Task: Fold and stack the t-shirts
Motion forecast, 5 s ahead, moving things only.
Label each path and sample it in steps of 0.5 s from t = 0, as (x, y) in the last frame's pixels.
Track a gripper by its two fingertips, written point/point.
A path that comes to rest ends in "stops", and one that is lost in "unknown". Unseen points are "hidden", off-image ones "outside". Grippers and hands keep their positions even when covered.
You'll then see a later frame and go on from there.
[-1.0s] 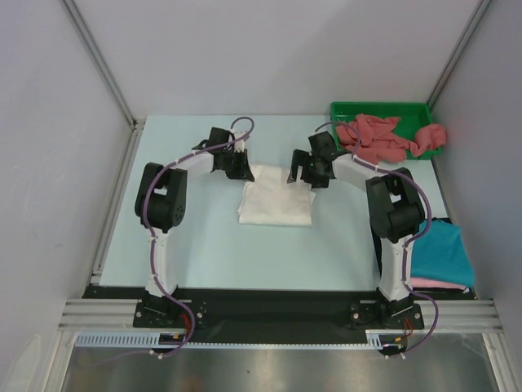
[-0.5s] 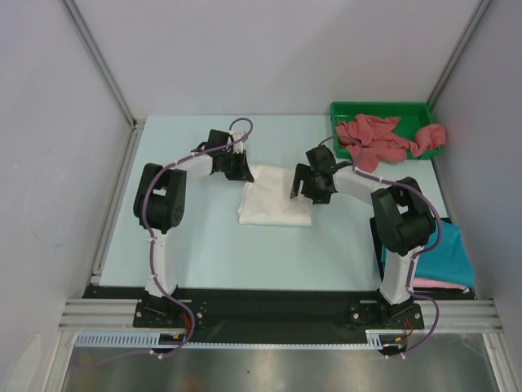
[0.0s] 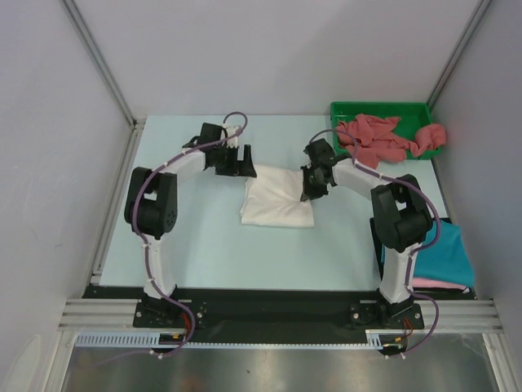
folded white t-shirt: (277, 197) (315, 227) (353, 245) (386, 245) (401, 246) (415, 247) (426, 246) stops
robot's left gripper: (236, 175)/(255, 175) (213, 147)/(234, 153) (210, 139)/(231, 147) (210, 138)/(231, 146) stops
robot's right gripper: (304, 200)/(304, 200) (342, 222)/(342, 222) (377, 230)/(377, 230) (404, 224)/(404, 224) (431, 217)/(431, 217) (452, 237)/(452, 237) (457, 239)/(457, 239) (454, 240)/(477, 222) (401, 192)/(428, 192) (390, 214)/(405, 216) (396, 214)/(396, 214)

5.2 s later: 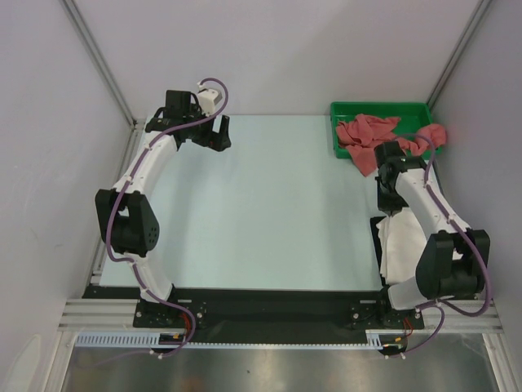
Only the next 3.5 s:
robot's left gripper: (208, 135)/(230, 144) (208, 135)/(230, 144) (206, 136)/(227, 145) (199, 140)/(221, 150) (195, 143)/(217, 153) (190, 145)/(213, 155) (182, 170)/(206, 180) (172, 179)/(198, 189)
robot's right gripper: (392, 214)/(392, 214) (372, 220)/(391, 218) (348, 202)/(373, 204) (388, 212)/(388, 212) (382, 213)/(382, 213) (376, 168)/(403, 177) (382, 175)/(411, 183) (383, 176)/(412, 184)

